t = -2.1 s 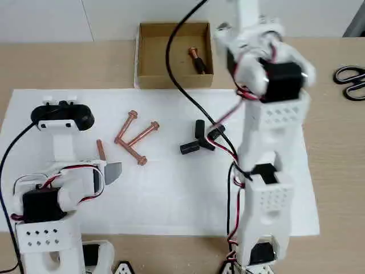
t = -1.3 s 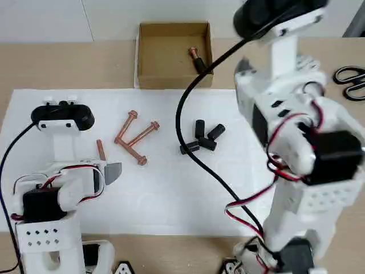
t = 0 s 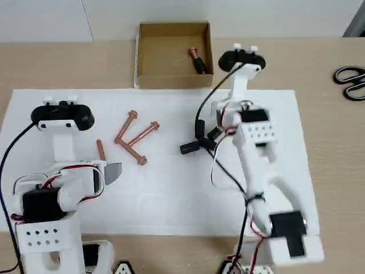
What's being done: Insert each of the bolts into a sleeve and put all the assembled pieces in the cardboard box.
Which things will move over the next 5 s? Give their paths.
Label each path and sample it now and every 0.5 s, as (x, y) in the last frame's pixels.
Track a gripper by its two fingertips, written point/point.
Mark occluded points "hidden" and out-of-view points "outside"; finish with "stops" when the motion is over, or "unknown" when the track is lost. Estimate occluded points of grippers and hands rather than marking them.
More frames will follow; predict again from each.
black sleeve: (216, 132) (216, 132) (216, 132) (216, 132) (216, 132) (216, 132) (214, 130) (224, 127) (232, 128) (233, 134) (234, 139)
right gripper: (216, 111)/(240, 114) (220, 96)/(241, 106) (216, 117)/(234, 127) (208, 122)/(225, 133) (208, 123)/(224, 133) (207, 123)/(223, 134) (207, 124)/(220, 132) (218, 121)/(231, 127) (226, 123)/(239, 128) (227, 129)/(239, 133) (227, 135)/(240, 137)

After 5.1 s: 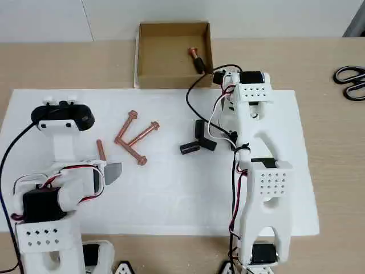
black sleeve: (234, 140) (237, 129) (240, 124) stops
copper bolt: (126, 126) (126, 126) (126, 126) (126, 126) (126, 126) (123, 125) (121, 125) (119, 125) (117, 124) (123, 171) (128, 180)
left gripper: (86, 164)/(121, 163) (86, 163)/(121, 162) (91, 147)/(124, 148) (103, 128)/(132, 133) (111, 120)/(135, 126) (115, 118)/(132, 124) (116, 118)/(129, 123) (116, 117)/(127, 121) (115, 116)/(124, 120) (121, 162)/(131, 167) (128, 171)/(137, 176)
right gripper: (228, 136)/(240, 138) (231, 126)/(243, 126) (233, 122)/(246, 121) stops

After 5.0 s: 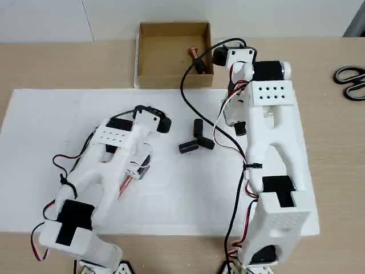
black sleeve: (240, 127) (240, 127) (245, 119) (252, 108) (267, 91) hidden hidden hidden (223, 148) hidden hidden
copper bolt: (128, 180) (130, 183) (121, 165) (106, 149) (78, 137) (116, 105) (147, 88) (167, 88) (188, 94) (210, 122) (207, 131)
left gripper: (128, 171)/(137, 176) (130, 174)/(139, 179) (121, 154)/(131, 159) (104, 137)/(114, 140) (73, 125)/(85, 126) (111, 103)/(124, 104) (141, 84)/(155, 85) (160, 84)/(175, 86) (181, 90)/(196, 93) (203, 117)/(218, 122) (201, 126)/(215, 132)
right gripper: (234, 124)/(246, 123) (234, 124)/(246, 123) (237, 118)/(251, 116) (243, 108)/(260, 107) (258, 97)/(278, 94) (264, 126)/(282, 122) (217, 131)/(233, 126) (215, 140)/(231, 135) (212, 148)/(228, 142) (209, 150)/(224, 144) (208, 150)/(223, 145)

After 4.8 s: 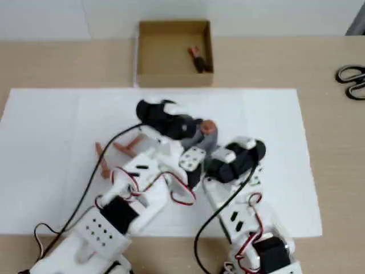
copper bolt: (208, 129) (206, 134) (209, 138) (207, 141) (208, 142) (211, 142) (218, 144) (226, 146) hidden hidden hidden
left gripper: (201, 124)/(216, 130) (200, 130)/(214, 135) (203, 135)/(216, 140) (201, 138)/(214, 143) (202, 139)/(216, 144) (204, 138)/(217, 144) (169, 127)/(191, 132) (134, 117)/(165, 120) (94, 131)/(126, 128) (89, 142)/(120, 138) (72, 146)/(103, 138)
right gripper: (208, 150)/(224, 144) (207, 151)/(222, 145) (207, 151)/(222, 146) (206, 152)/(221, 146) (206, 152)/(221, 146) (208, 151)/(223, 145) (213, 148)/(228, 143) (218, 146)/(233, 141) (229, 108)/(244, 103) (206, 33)/(220, 29) (181, 37)/(194, 32)

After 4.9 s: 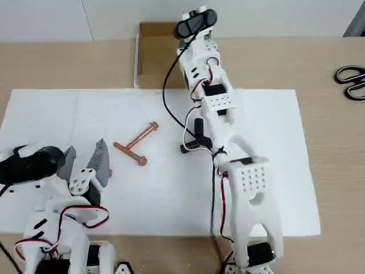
black sleeve: hidden hidden (174, 69) (164, 72) (158, 74) stops
copper bolt: hidden hidden (171, 64) (160, 68) (153, 70) stops
right gripper: (181, 35)/(193, 31) (181, 44)/(195, 39) (181, 39)/(207, 32) (196, 16)/(232, 10) (232, 2)/(287, 0) (259, 50)/(321, 45) (240, 132)/(289, 125) (227, 160)/(272, 154) (225, 168)/(266, 160) (225, 171)/(264, 164) (225, 171)/(264, 164)

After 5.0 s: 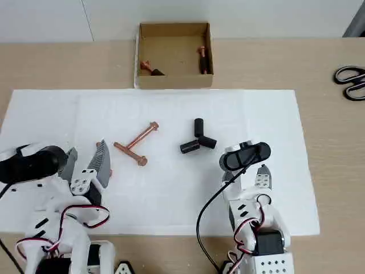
left gripper: (74, 147)/(103, 139) (75, 147)/(104, 140) (76, 148)/(105, 141) (76, 149)/(106, 142) (76, 149)/(106, 142) (77, 150)/(106, 143) (75, 158)/(105, 150) (71, 156)/(102, 147) (73, 142)/(103, 133) (75, 137)/(106, 129) (76, 140)/(107, 134)
right gripper: (225, 171)/(264, 164) (225, 171)/(264, 164) (225, 171)/(264, 164) (234, 169)/(276, 164) (271, 156)/(325, 160) (269, 136)/(327, 133) (251, 110)/(291, 110) (237, 111)/(272, 111) (244, 105)/(278, 107) (254, 103)/(285, 108) (248, 111)/(275, 117)

